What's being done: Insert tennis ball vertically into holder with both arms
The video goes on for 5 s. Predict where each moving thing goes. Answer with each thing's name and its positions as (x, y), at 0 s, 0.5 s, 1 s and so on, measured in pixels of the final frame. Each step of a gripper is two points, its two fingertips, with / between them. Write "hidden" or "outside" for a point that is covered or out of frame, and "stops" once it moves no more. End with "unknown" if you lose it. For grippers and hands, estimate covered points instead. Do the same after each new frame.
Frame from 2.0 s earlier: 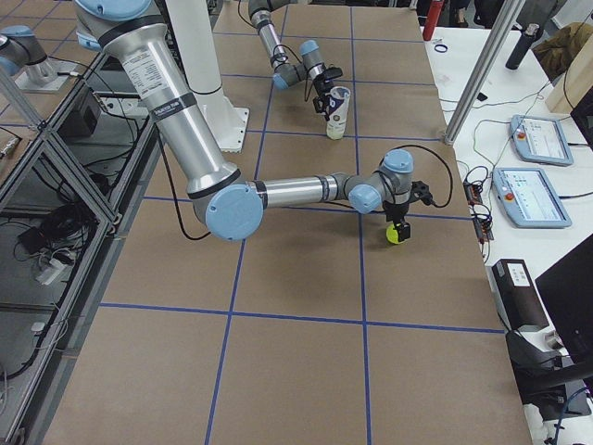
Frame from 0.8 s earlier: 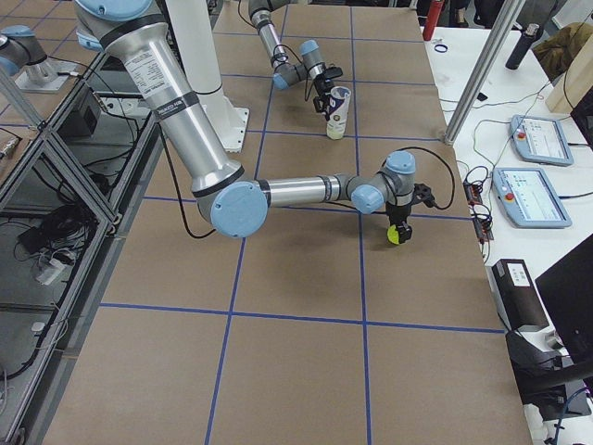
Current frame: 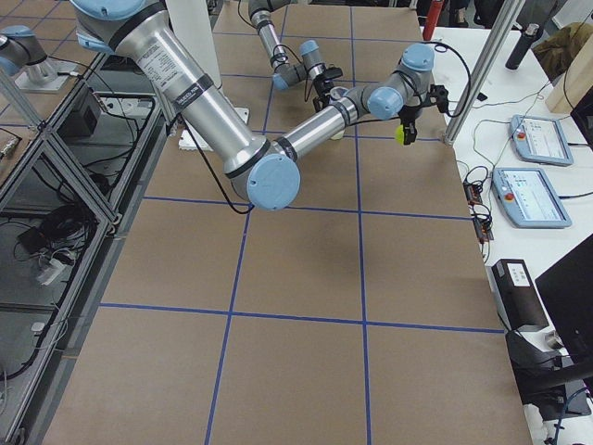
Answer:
yellow tennis ball: (404, 134) (383, 106) (362, 79) (349, 78) (344, 80) (340, 97) (337, 116) stops
robot's right gripper: (404, 133)/(408, 148) (379, 85)/(379, 100) (362, 73)/(362, 87) (348, 72)/(348, 86) (342, 76)/(341, 89) (342, 75)/(340, 94) (341, 71)/(338, 90) (342, 69)/(340, 88) (345, 72)/(342, 91) (346, 74)/(344, 93) (348, 76)/(345, 95)

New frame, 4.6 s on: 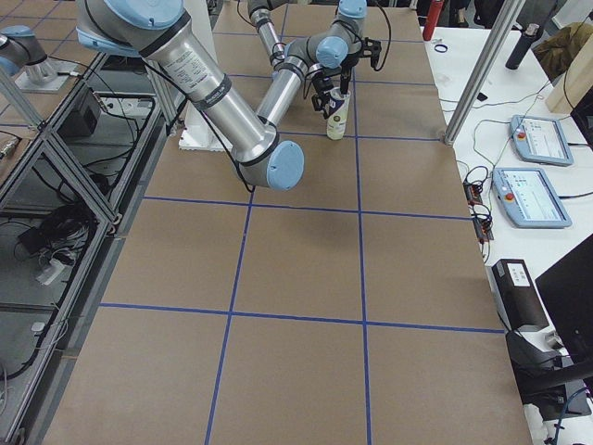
robot's left gripper: (343, 113)/(326, 119) (341, 110)/(324, 116) (330, 100)/(313, 104) (339, 80)/(324, 86) (355, 48)/(346, 56) (357, 24)/(351, 34) (346, 7)/(344, 16) outside/(333, 7) outside/(327, 5) stops
robot's right gripper: (347, 75)/(344, 94) (348, 76)/(345, 95) (352, 84)/(349, 103) (365, 119)/(364, 139) (371, 153)/(375, 174) (371, 201)/(381, 226) (365, 236)/(374, 264) (349, 276)/(356, 308) (342, 275)/(343, 308) (338, 262)/(338, 294) (336, 265)/(334, 298)

